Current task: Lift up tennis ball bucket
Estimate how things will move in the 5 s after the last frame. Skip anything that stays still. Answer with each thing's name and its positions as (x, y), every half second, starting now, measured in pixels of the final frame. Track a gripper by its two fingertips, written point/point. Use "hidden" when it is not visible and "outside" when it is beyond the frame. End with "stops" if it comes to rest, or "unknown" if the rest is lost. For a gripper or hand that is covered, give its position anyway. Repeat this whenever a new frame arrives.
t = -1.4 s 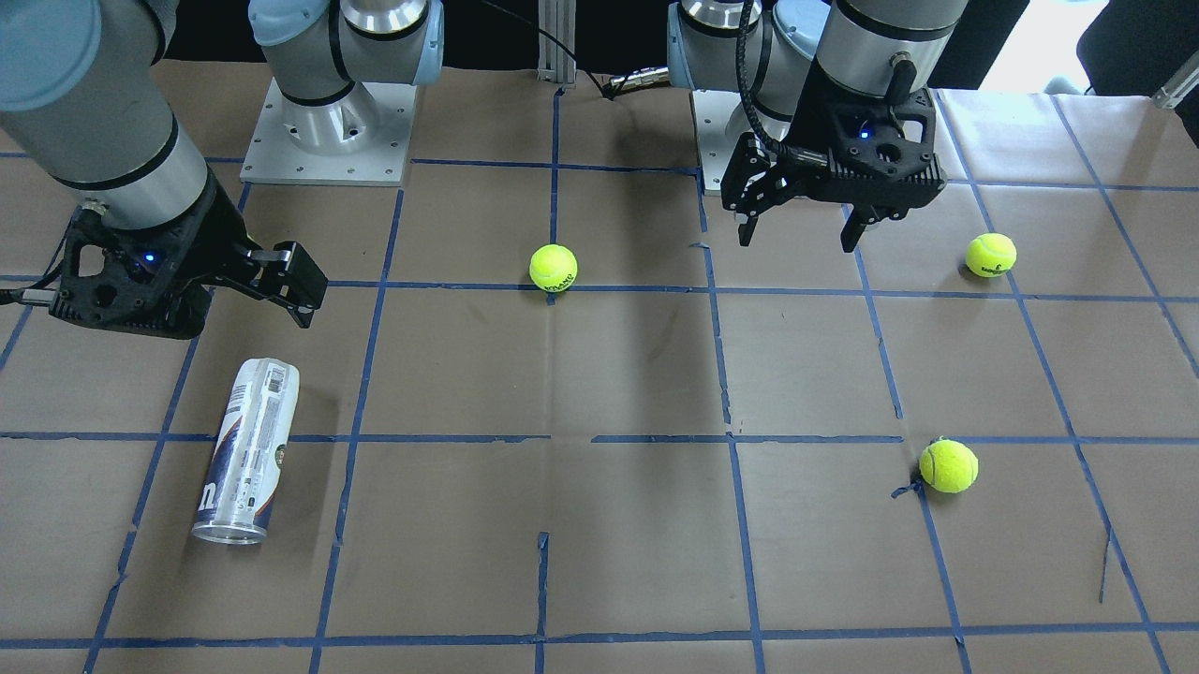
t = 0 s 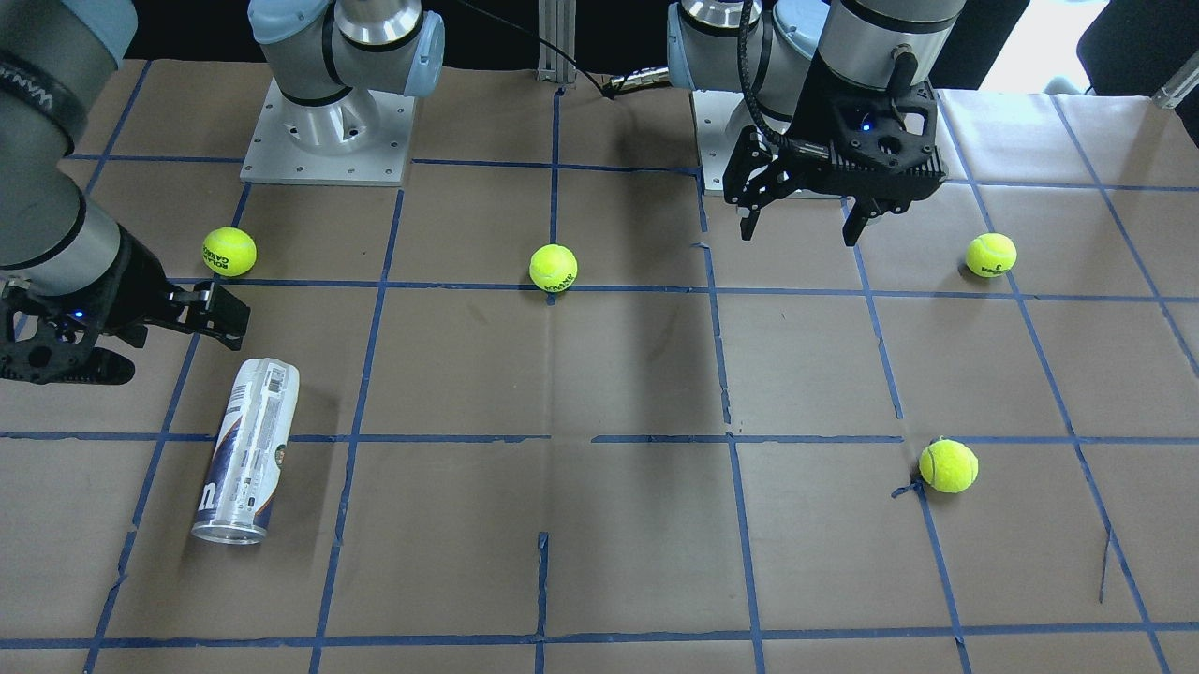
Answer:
clear tennis ball can with white and blue label: (247, 451) (247, 451) (247, 451) (247, 451) (249, 451) (297, 452) (345, 453) (412, 473) (475, 500) (536, 527) (548, 529)
robot's right gripper: (241, 343)/(152, 340) (236, 395)/(155, 395) (257, 436)/(183, 436) (281, 460)/(209, 461) (291, 475)/(224, 476) (297, 477)/(239, 477) (341, 472)/(277, 480) (456, 460)/(395, 499) (528, 487)/(492, 544) (573, 501)/(559, 562) (589, 508)/(580, 570)

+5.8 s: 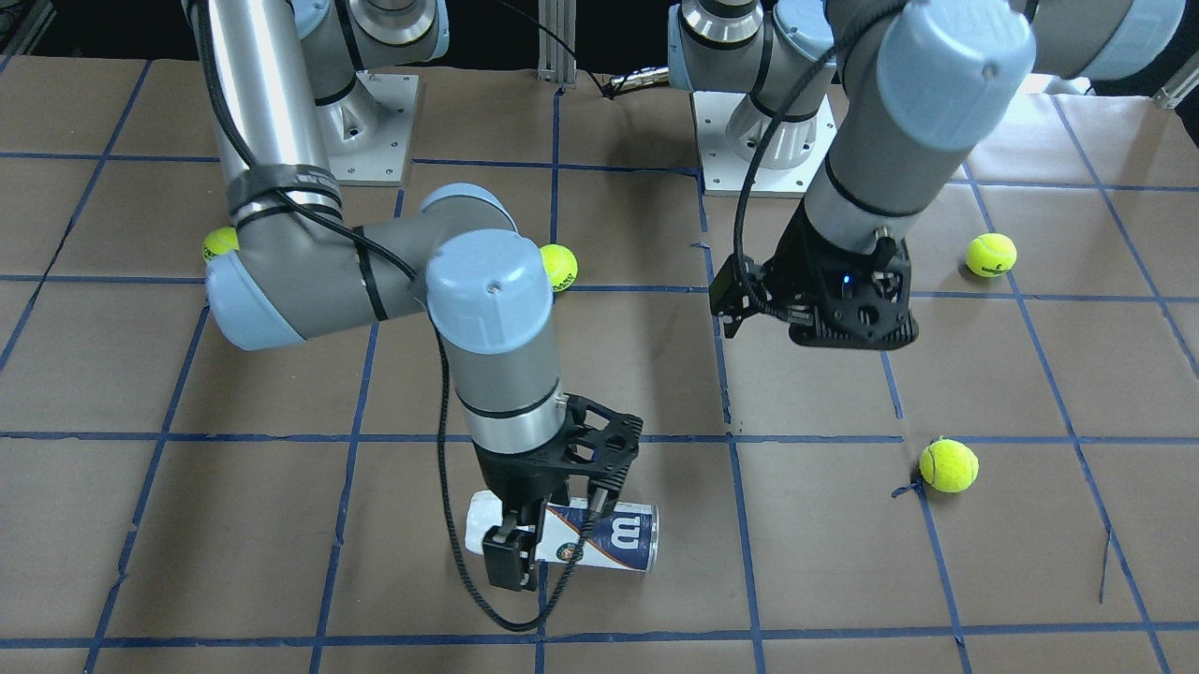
clear tennis ball can with white and blue label: (562, 532) (562, 522) (562, 512) (562, 509) (560, 508) (555, 503) (589, 493) (648, 480) (681, 482) (695, 494) (705, 508)
robot's left gripper: (816, 334)/(731, 331) (805, 480)/(725, 482) (710, 547)/(645, 547) (669, 546)/(617, 537) (628, 525)/(586, 520) (613, 501)/(582, 499) (606, 479)/(604, 479) (658, 460)/(655, 460) (685, 453)/(681, 452) (680, 465)/(675, 464) (680, 486)/(663, 482)
robot's right gripper: (559, 505)/(526, 582) (431, 431)/(340, 484) (322, 312)/(223, 332) (297, 294)/(201, 289) (294, 291)/(198, 282) (352, 305)/(256, 300) stops

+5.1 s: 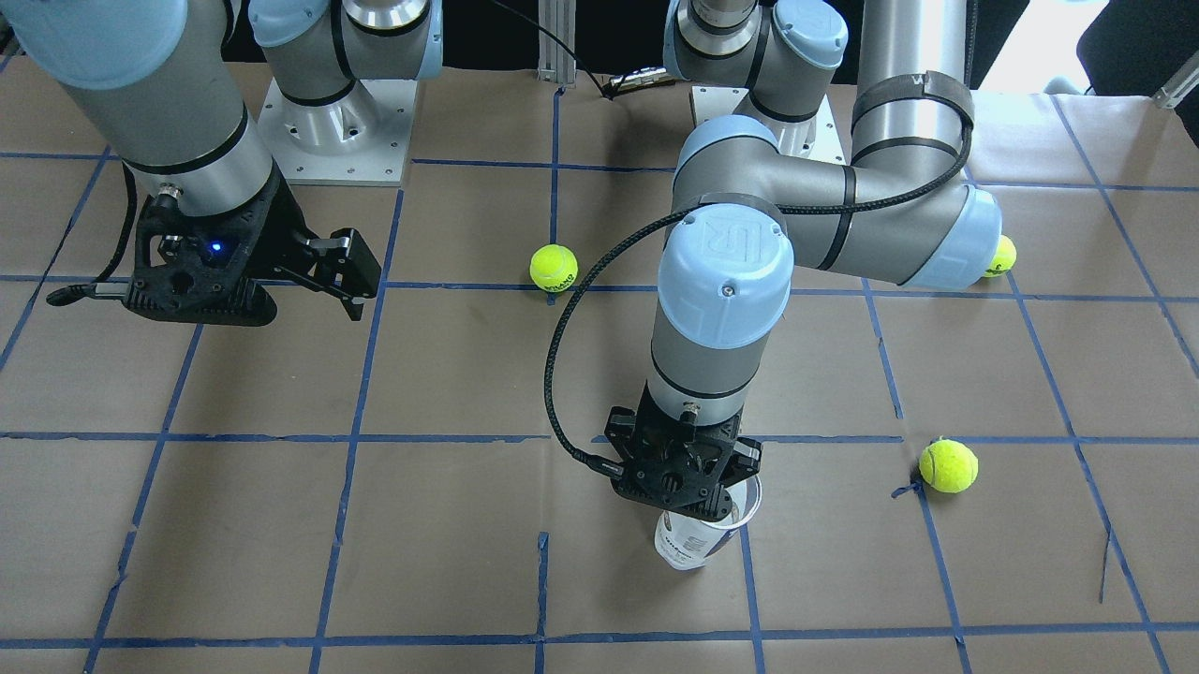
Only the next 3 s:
robot's left gripper: (685, 487)/(658, 480) (731, 447)/(643, 425) (792, 319)/(697, 302) (815, 265)/(721, 252) (834, 255)/(740, 251) (843, 239)/(750, 241) (846, 239)/(753, 242)

